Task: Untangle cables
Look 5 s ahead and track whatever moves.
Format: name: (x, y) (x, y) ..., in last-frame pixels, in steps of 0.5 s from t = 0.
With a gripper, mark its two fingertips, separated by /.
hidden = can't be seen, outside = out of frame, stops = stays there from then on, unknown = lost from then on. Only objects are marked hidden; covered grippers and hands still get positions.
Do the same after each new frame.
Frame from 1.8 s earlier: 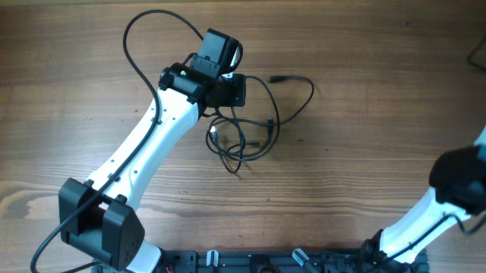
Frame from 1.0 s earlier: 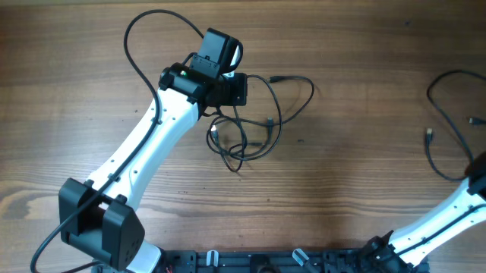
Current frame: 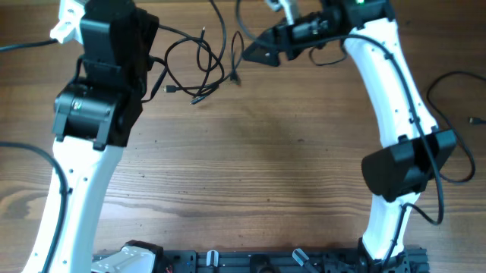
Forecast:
thick black USB cable: (194, 61) (189, 66) (213, 59) (315, 43) (279, 42) (286, 46) (299, 48) (323, 43) (446, 84) (441, 66) (440, 72)
thin black USB cable: (205, 55) (192, 59) (206, 56) (285, 55) (265, 57) (265, 64) (231, 59) (156, 34) (142, 73) (164, 73) (182, 72)
robot's left gripper: (134, 11)/(134, 10) (123, 36)/(123, 36) (138, 52)/(138, 51) (76, 67)/(76, 67) (213, 63)/(234, 58) (273, 61)/(281, 62) (212, 56)/(212, 56) (74, 53)/(74, 53) (72, 62)/(73, 62) (129, 54)/(129, 54) (181, 43)/(181, 43)
robot's right gripper: (245, 56)/(260, 45) (208, 83)/(220, 71) (218, 64)/(218, 64) (325, 31)/(325, 31) (305, 25)/(305, 25) (304, 33)/(304, 33) (442, 26)/(442, 26) outside outside outside (439, 10)/(453, 31)

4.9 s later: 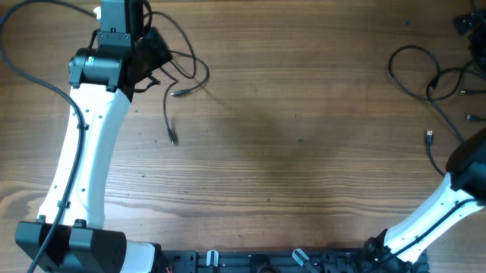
thin black USB cable: (175, 73) (210, 67) (286, 86) (389, 122) (450, 160) (450, 189) (450, 198) stops
robot's left gripper: (156, 50)/(156, 50) (214, 29)/(214, 29) (210, 49)/(215, 46) (172, 69)/(197, 55) (178, 74)/(204, 60) (134, 56)/(176, 48) (130, 56)/(172, 48) (128, 56)/(170, 48) (128, 56)/(170, 48) (129, 65)/(171, 58) (128, 122)/(167, 117)
robot's right gripper: (453, 16)/(469, 41) (285, 32)/(300, 18) (241, 32)/(241, 32) (465, 48)/(465, 48) (460, 63)/outside (331, 60)/(367, 50) (362, 72)/(409, 81) (344, 130)/(388, 118) (334, 147)/(374, 136) stops

